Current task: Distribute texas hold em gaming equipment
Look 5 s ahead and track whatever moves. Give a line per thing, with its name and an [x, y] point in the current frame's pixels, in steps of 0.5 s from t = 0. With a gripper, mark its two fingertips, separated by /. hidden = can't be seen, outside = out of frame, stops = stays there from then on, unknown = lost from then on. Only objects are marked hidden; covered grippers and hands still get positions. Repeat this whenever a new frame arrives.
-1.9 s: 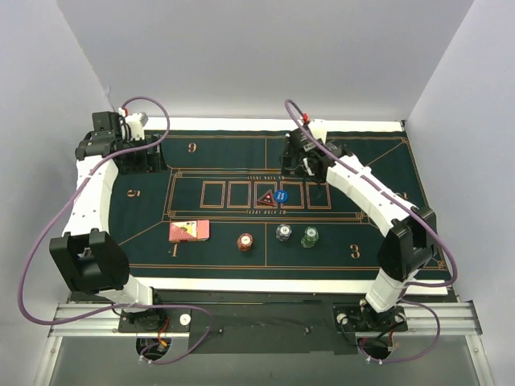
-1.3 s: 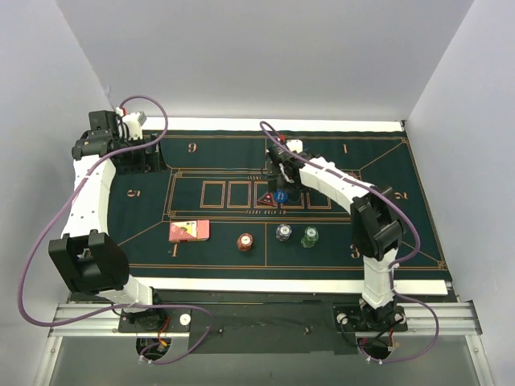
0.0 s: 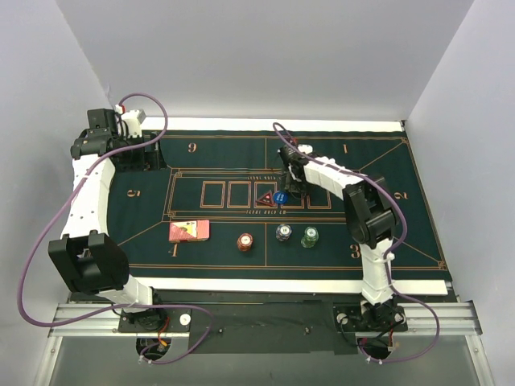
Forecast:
blue round small blind button: [280, 197] [276, 207] [279, 210] [281, 212] [278, 212] [231, 209] [197, 209] [192, 212] stops
left gripper: [147, 169]/[163, 168] [146, 170]/[163, 170] [146, 174]/[162, 174] [144, 175]/[160, 175] [143, 176]/[159, 175] [136, 177]/[152, 175] [133, 180]/[149, 178] [136, 185]/[155, 183] [148, 189]/[165, 189] [154, 190]/[170, 190] [151, 185]/[168, 185]
right gripper: [288, 193]/[303, 197] [275, 199]/[292, 203] [273, 205]/[291, 207] [274, 210]/[292, 213] [271, 212]/[287, 214] [225, 208]/[238, 208] [191, 205]/[206, 203] [195, 203]/[218, 199] [240, 206]/[264, 206] [268, 208]/[290, 210] [271, 208]/[288, 210]

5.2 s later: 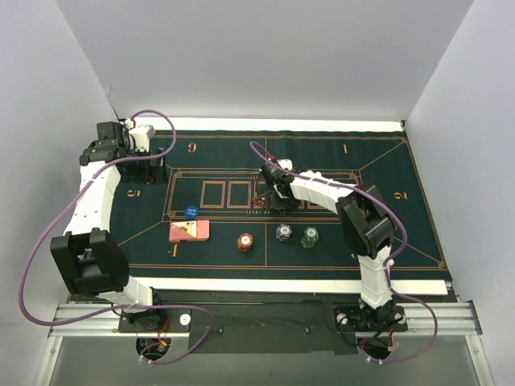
red and black triangular marker: [261, 201] [261, 201] [261, 201] [261, 201] [263, 201] [289, 204] [349, 208] stops
left gripper: [150, 183]/[167, 183] [146, 183]/[163, 183] [145, 183]/[161, 183] [144, 183]/[161, 183] [144, 184]/[160, 183] [144, 188]/[160, 188] [142, 189]/[159, 189] [143, 190]/[159, 189] [143, 190]/[160, 190] [151, 197]/[167, 198] [152, 200]/[168, 200]
right gripper: [272, 208]/[287, 211] [283, 178]/[296, 180] [271, 180]/[288, 183] [254, 191]/[276, 194] [249, 200]/[271, 201] [282, 201]/[296, 203] [343, 206]/[356, 207] [341, 205]/[357, 208] [332, 195]/[356, 204] [334, 198]/[354, 203] [316, 194]/[340, 198]

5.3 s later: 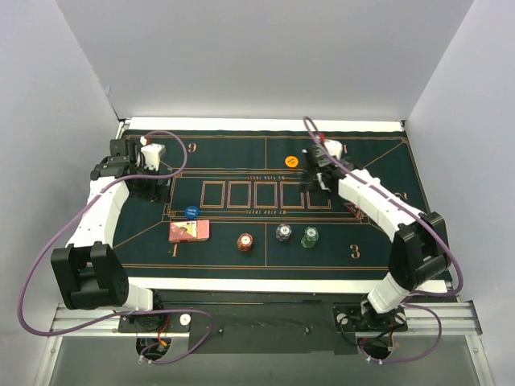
right gripper: [305, 191]/[330, 195] [259, 227]/[280, 223] [238, 244]/[256, 239] [237, 247]/[252, 243] [238, 246]/[252, 243] [238, 244]/[251, 240] [235, 230]/[248, 226] [238, 234]/[250, 230] [230, 230]/[242, 225] [217, 220]/[229, 216] [208, 215]/[220, 211]

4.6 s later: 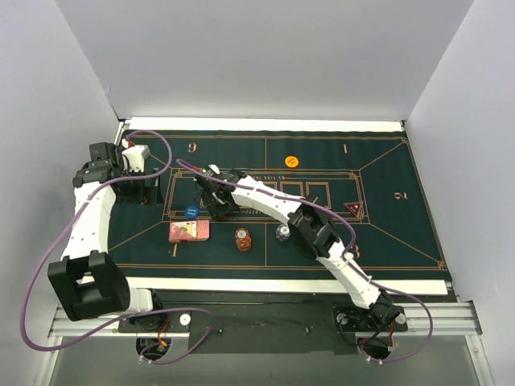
small stack of red poker chips: [242, 236] [242, 236] [242, 236] [242, 236] [242, 236] [242, 236] [243, 235] [251, 226] [282, 194] [309, 165] [307, 168]
right gripper: [213, 217]/[225, 213] [206, 214]/[218, 211] [215, 208]/[230, 202] [234, 237]/[250, 229] [234, 238]/[250, 233] [237, 241]/[251, 237] [238, 240]/[252, 235] [245, 229]/[258, 224] [276, 194]/[289, 192] [303, 163]/[316, 165] [297, 163]/[316, 166]

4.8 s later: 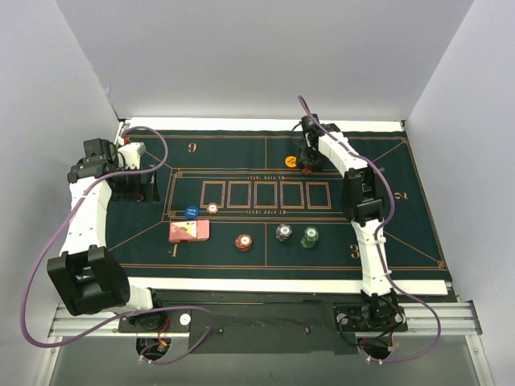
small stack of red poker chips: [244, 242] [244, 242] [244, 242] [244, 242] [244, 242] [244, 242] [244, 242] hidden [336, 204] [339, 215] hidden
right gripper: [300, 165]/[315, 167] [291, 160]/[317, 165] [234, 234]/[258, 227] [231, 245]/[256, 238] [233, 247]/[254, 242] [237, 245]/[253, 241] [238, 245]/[253, 241] [249, 225]/[262, 221] [309, 206]/[323, 209] [331, 213]/[348, 218] [320, 222]/[340, 227]

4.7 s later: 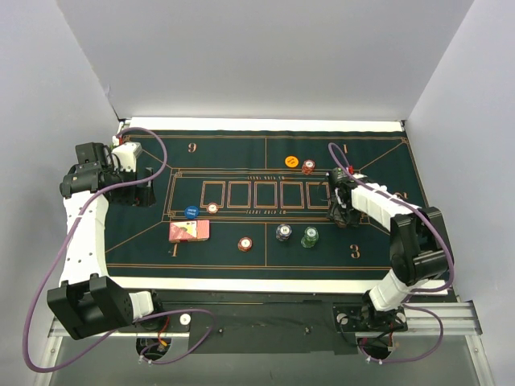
blue-grey poker chip: [284, 231] [284, 231] [284, 231] [284, 231] [284, 231] [284, 231] [283, 227] [258, 211] [235, 204] [228, 210] [228, 208]
blue-grey poker chip: [283, 232] [283, 232] [283, 232] [283, 232] [283, 232] [283, 232] [283, 228] [258, 212] [235, 205] [229, 213] [231, 220]
blue-grey poker chip: [283, 232] [283, 232] [283, 232] [283, 232] [283, 232] [283, 232] [283, 230] [264, 220] [252, 214] [260, 215] [260, 215]
blue-grey poker chip: [283, 232] [283, 232] [283, 232] [283, 232] [283, 232] [283, 232] [283, 230] [263, 225] [249, 225] [253, 231] [253, 231]
blue-grey poker chip: [283, 232] [283, 232] [283, 232] [283, 232] [283, 232] [283, 232] [283, 230] [265, 226] [253, 228] [259, 235] [259, 235]
right gripper: [332, 220]/[352, 224] [309, 224]/[331, 228] [286, 229]/[310, 232] [268, 233]/[293, 236] [273, 233]/[294, 236] [275, 233]/[291, 235] [275, 227]/[291, 229] [251, 212]/[266, 211] [226, 205]/[242, 202] [220, 210]/[236, 206] [233, 210]/[252, 207]

